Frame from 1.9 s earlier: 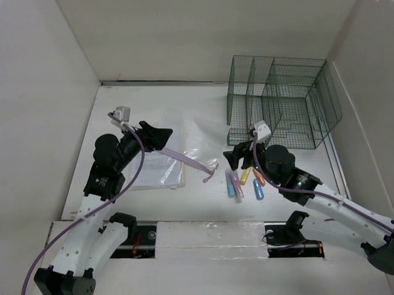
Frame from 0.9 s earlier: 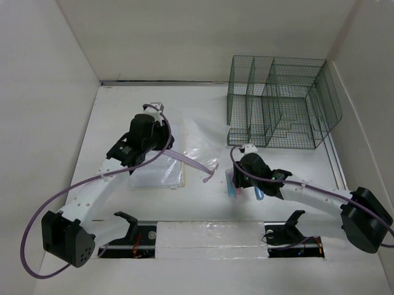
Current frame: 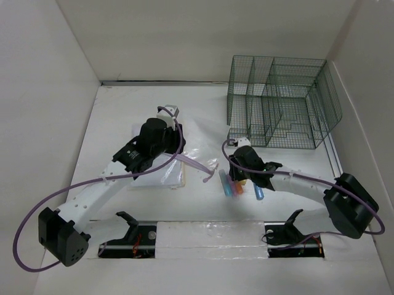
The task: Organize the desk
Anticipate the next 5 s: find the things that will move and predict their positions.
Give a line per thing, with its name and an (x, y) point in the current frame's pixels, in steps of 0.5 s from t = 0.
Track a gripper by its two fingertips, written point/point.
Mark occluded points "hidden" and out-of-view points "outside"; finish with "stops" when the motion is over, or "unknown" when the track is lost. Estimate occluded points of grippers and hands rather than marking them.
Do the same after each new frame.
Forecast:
orange highlighter: (237, 183) (237, 183) (237, 183) (238, 173) (239, 164) (241, 151) (241, 115) (257, 90) (249, 101) (241, 113) (243, 120)
robot's right gripper: (230, 173)/(236, 171) (230, 168)/(234, 167) (232, 162)/(237, 161) (232, 172)/(238, 171) (232, 170)/(237, 169) (237, 133)/(242, 133) (242, 98)/(247, 98) (258, 75)/(263, 76) (245, 94)/(249, 94) (237, 98)/(245, 98) (233, 117)/(233, 117)

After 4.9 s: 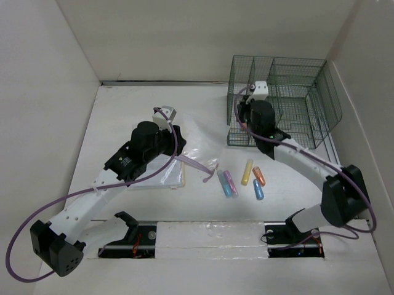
pink highlighter: (231, 184) (231, 184) (231, 184) (235, 156) (238, 125) (237, 121) stops
robot's right gripper: (237, 106)/(237, 106) (229, 179)/(235, 177) (227, 180)/(232, 179) (228, 178)/(232, 177) (236, 122)/(241, 121) (239, 99)/(245, 99) (241, 110)/(241, 110) (217, 187)/(229, 181) (221, 187)/(225, 185) (238, 136)/(243, 135) (236, 105)/(243, 105)

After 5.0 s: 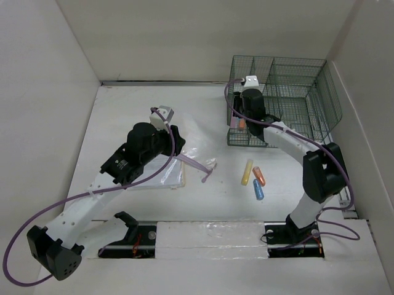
yellow highlighter: (247, 172) (247, 172) (247, 172) (247, 172) (244, 150) (242, 121) (241, 115) (240, 122) stops
robot's right gripper: (236, 105)/(244, 104) (245, 120)/(245, 120) (247, 172)/(256, 172) (241, 174)/(250, 173) (242, 160)/(246, 160) (245, 111)/(250, 111) (243, 102)/(252, 102) (254, 156)/(263, 156) (253, 168)/(263, 168) (252, 169)/(260, 168) (251, 168)/(260, 167)

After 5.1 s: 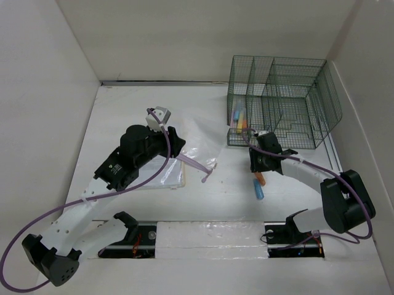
short orange correction tape: (259, 176) (258, 176) (257, 138) hidden hidden hidden (259, 140) (259, 140) (259, 140) hidden (259, 140)
short blue correction tape: (258, 189) (258, 189) (258, 189) (258, 189) (258, 189) (258, 189) (258, 189) (258, 189) (258, 189) (250, 164) (247, 127)
robot's left gripper: (176, 137)/(185, 141) (175, 137)/(184, 140) (175, 137)/(184, 140) (175, 137)/(184, 140) (175, 137)/(184, 140) (175, 137)/(184, 140) (175, 137)/(184, 140) (174, 137)/(183, 140) (169, 135)/(178, 140) stops
robot's right gripper: (252, 168)/(259, 167) (253, 168)/(258, 168) (254, 126)/(259, 126) (253, 111)/(259, 111) (255, 112)/(260, 112) (254, 119)/(263, 120) (261, 116)/(261, 116) (250, 172)/(262, 171) (251, 183)/(259, 182) (252, 181)/(256, 181) (246, 117)/(251, 117)

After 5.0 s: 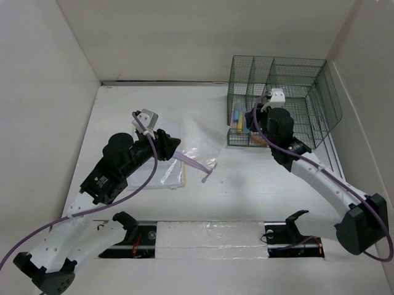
short blue correction tape: (247, 124) hidden hidden hidden (254, 136) (254, 136) hidden hidden hidden hidden (254, 136)
robot's left gripper: (171, 135)/(180, 139) (171, 135)/(181, 139) (172, 135)/(181, 139) (172, 135)/(181, 139) (167, 133)/(175, 134) (174, 137)/(177, 135) (172, 156)/(180, 148) (173, 158)/(181, 149) (178, 153)/(179, 151) (176, 153)/(177, 152) (174, 153)/(176, 152)
robot's right gripper: (247, 113)/(252, 113) (258, 103)/(263, 103) (256, 114)/(261, 114) (256, 120)/(262, 120) (257, 114)/(269, 116) (247, 133)/(247, 133) (235, 146)/(236, 145) (234, 146)/(236, 145) (234, 146)/(236, 145) (232, 148)/(234, 147) (201, 167)/(211, 158)

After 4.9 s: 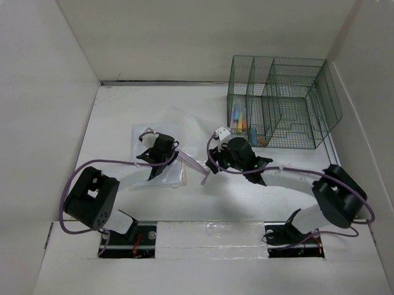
clear pouch with purple zipper: (189, 138) (188, 139) (186, 139) (185, 140) (183, 139) (182, 133) (188, 126) (232, 106) (296, 78) (295, 99) (294, 101)
robot's left gripper: (174, 153)/(175, 151) (177, 150)/(178, 148) (174, 155)/(183, 148) (181, 154)/(186, 148) (184, 147)/(185, 146) (187, 137)/(189, 137) (196, 131)/(197, 132) (239, 107)/(240, 108) (295, 84)/(295, 85) (287, 101)/(288, 101) (286, 102)/(289, 104)
robot's right gripper: (205, 163)/(215, 156) (198, 171)/(208, 162) (205, 163)/(205, 163) (199, 167)/(199, 167) (195, 167)/(206, 156) (205, 148)/(218, 134) (231, 125)/(248, 109) (276, 98)/(277, 97) (296, 100)/(299, 99) (292, 107)/(298, 105) (285, 120)/(305, 124)

